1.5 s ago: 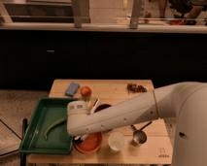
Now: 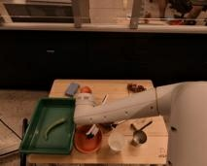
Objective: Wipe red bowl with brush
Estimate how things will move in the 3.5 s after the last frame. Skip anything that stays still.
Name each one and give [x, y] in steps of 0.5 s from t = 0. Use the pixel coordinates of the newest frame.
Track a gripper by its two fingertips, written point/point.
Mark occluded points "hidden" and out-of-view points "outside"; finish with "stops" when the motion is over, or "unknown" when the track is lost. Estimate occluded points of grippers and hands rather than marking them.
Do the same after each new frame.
white dish brush with black bristles: [97, 118] [93, 121] [92, 124] [99, 125] [101, 120] [98, 117] [96, 119] [97, 123]
robot's right gripper: [99, 119]/[97, 119] [92, 120]/[91, 119] [93, 125]/[91, 124] [101, 126]/[99, 126] [104, 121]/[102, 120] [101, 117]/[99, 116] [95, 119]/[94, 118] [98, 123]/[97, 123]

